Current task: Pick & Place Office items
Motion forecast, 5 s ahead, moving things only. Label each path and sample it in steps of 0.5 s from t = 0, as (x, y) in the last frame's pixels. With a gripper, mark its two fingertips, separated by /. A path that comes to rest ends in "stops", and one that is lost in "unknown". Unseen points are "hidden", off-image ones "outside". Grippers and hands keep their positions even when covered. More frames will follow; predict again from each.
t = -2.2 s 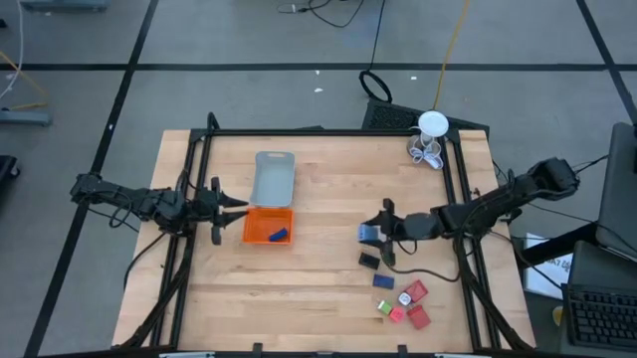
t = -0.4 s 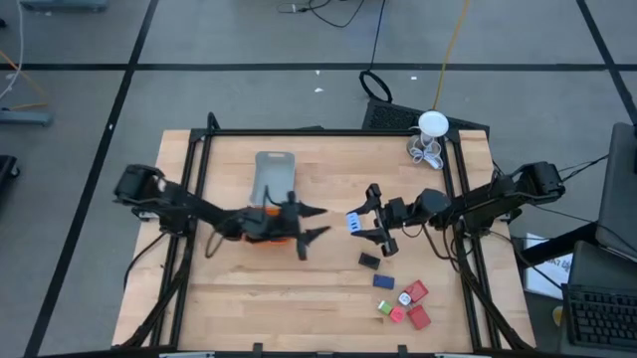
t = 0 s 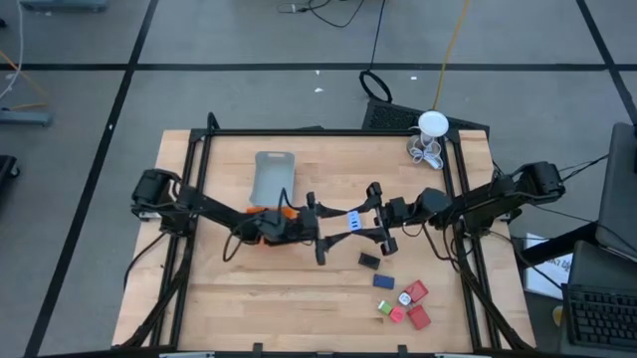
light blue toy block: (354, 221) (353, 221) (353, 221) (353, 221) (353, 219) (353, 218) (346, 214) (322, 206) (297, 198) (276, 192) (269, 179)
robot's left gripper: (347, 212)/(352, 231) (351, 214)/(355, 234) (358, 211)/(362, 233) (359, 209)/(363, 231) (360, 213)/(362, 229) (360, 214)/(362, 229) (356, 209)/(359, 226) (329, 197)/(334, 213) (291, 191)/(299, 203) (275, 188)/(284, 197) (272, 179)/(281, 185)
robot's right gripper: (351, 229)/(347, 213) (351, 229)/(347, 213) (351, 229)/(347, 213) (351, 229)/(347, 213) (350, 229)/(347, 213) (349, 231)/(345, 210) (361, 227)/(357, 204) (370, 219)/(368, 196) stops

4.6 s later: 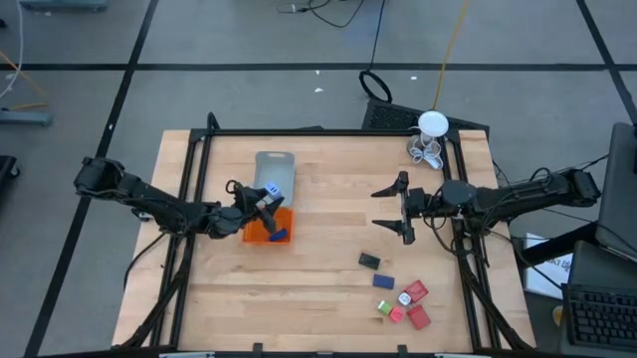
light blue toy block: (272, 191) (268, 176) (266, 165) (266, 158) hidden hidden hidden hidden hidden hidden (275, 175)
robot's left gripper: (275, 188)/(284, 197) (273, 177)/(282, 182) (270, 168)/(280, 172) (264, 167)/(275, 169) (264, 172)/(276, 173) (264, 172)/(276, 173) (264, 172)/(277, 173) (264, 172)/(277, 174) (262, 171)/(278, 174) (269, 171)/(282, 177) (260, 179)/(267, 192)

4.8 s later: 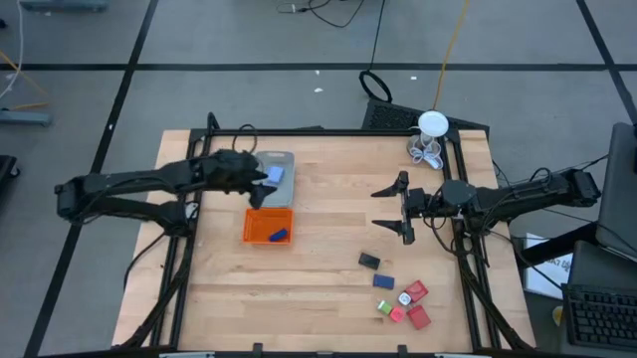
robot's left gripper: (268, 176)/(276, 188) (259, 185)/(262, 202) (265, 198)/(266, 218) (256, 202)/(255, 221) (247, 201)/(243, 221) stops
robot's right gripper: (372, 219)/(371, 195) (374, 220)/(372, 196) (391, 245)/(382, 221) (417, 267)/(400, 244) (448, 295)/(422, 276) (422, 328)/(402, 304) (411, 305)/(403, 281) (420, 299)/(412, 277) (423, 299)/(416, 278) (410, 288)/(404, 267) (411, 290)/(405, 269)

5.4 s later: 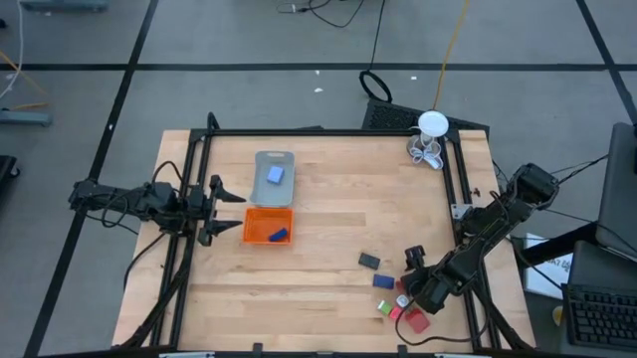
red toy block: (406, 285) (406, 286) (407, 286) (407, 286) (409, 280) (401, 265) (390, 234) (377, 207) (366, 203) (367, 212) (367, 220)
robot's left gripper: (247, 201)/(243, 222) (247, 201)/(243, 222) (247, 201)/(243, 222) (247, 201)/(243, 222) (247, 201)/(243, 222) (247, 201)/(243, 222) (247, 201)/(243, 222) (246, 201)/(243, 222) (244, 197)/(240, 218) (253, 189)/(250, 210) (279, 195)/(280, 213)
robot's right gripper: (412, 289)/(406, 272) (411, 288)/(407, 273) (411, 286)/(407, 275) (413, 286)/(411, 277) (416, 285)/(413, 276) (406, 270)/(405, 261) (391, 240)/(393, 232) (374, 213)/(377, 206) (362, 209)/(363, 201) (364, 217)/(364, 209) (365, 226)/(364, 218)

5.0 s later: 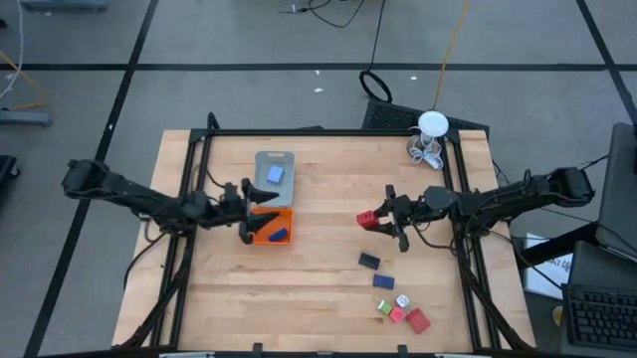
red toy block: (367, 220) (367, 220) (362, 215) (355, 212) (344, 213) (337, 214) stops
robot's left gripper: (279, 195)/(280, 213) (318, 206)/(320, 228) (332, 202)/(336, 223) (332, 200)/(336, 221) (332, 201)/(336, 221) (332, 201)/(336, 222) (332, 202)/(336, 223) (332, 202)/(336, 223) (333, 206)/(335, 218) stops
robot's right gripper: (365, 226)/(364, 218) (365, 226)/(364, 218) (362, 220)/(361, 212) (349, 220)/(348, 211) (335, 221)/(335, 212) stops

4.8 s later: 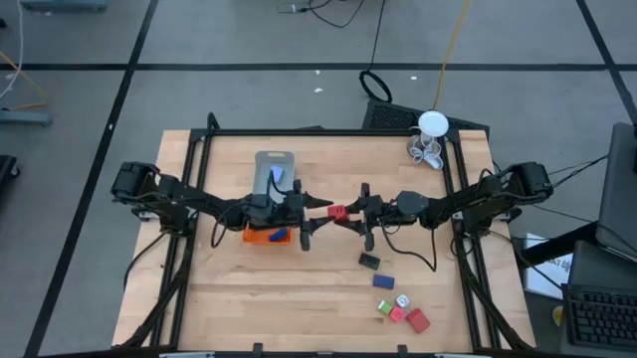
red toy block: (337, 213) (337, 214) (337, 214) (337, 211) (337, 208) (321, 198) (296, 184) (276, 178) (266, 182) (268, 186) (269, 189)
robot's left gripper: (333, 202)/(336, 215) (334, 206)/(336, 219) (334, 208)/(335, 218) (334, 208)/(335, 217) (334, 208)/(335, 216) (322, 191)/(325, 199) (295, 178)/(299, 186) (267, 173)/(272, 178) (262, 179)/(266, 183) (265, 185)/(269, 188) (264, 186)/(270, 190)
robot's right gripper: (335, 221)/(334, 213) (335, 222)/(335, 213) (335, 221)/(335, 213) (335, 222)/(335, 213) (335, 223)/(335, 213) (345, 225)/(345, 209) stops

